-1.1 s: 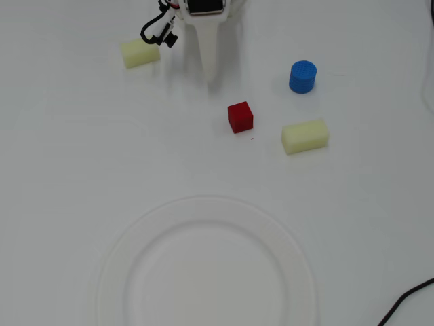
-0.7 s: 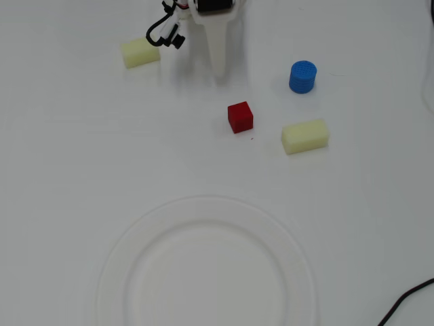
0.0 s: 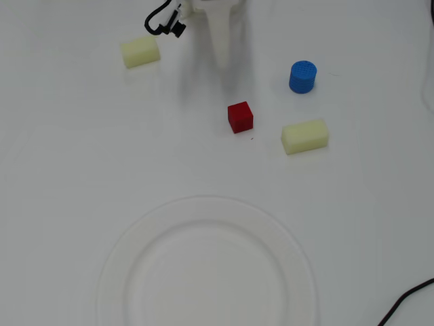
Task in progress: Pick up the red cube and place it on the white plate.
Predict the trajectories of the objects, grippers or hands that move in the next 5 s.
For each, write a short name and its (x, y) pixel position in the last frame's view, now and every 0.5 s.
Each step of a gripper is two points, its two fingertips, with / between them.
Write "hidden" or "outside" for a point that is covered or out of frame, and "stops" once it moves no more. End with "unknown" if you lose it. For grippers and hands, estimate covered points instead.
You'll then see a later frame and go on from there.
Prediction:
red cube: (240, 117) (240, 117) (240, 116) (225, 104) (191, 81) (199, 125) (207, 168) (213, 206) (210, 218) (207, 228) (207, 228)
white robot gripper: (222, 68)/(223, 67) (249, 107)/(242, 92) (250, 129)/(241, 107) (222, 120)/(224, 103) (178, 93)/(193, 77) (188, 139)/(200, 122) (198, 184)/(207, 167) (205, 202)/(211, 188) (198, 105)/(205, 115) (195, 32)/(202, 59) (201, 50)/(206, 66)

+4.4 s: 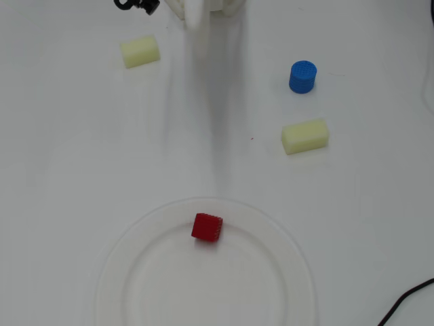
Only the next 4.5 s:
white robot gripper: (193, 29)/(201, 57) (200, 47)/(205, 65) (206, 65)/(209, 72) (213, 83)/(214, 79) (214, 75)/(217, 76) stops

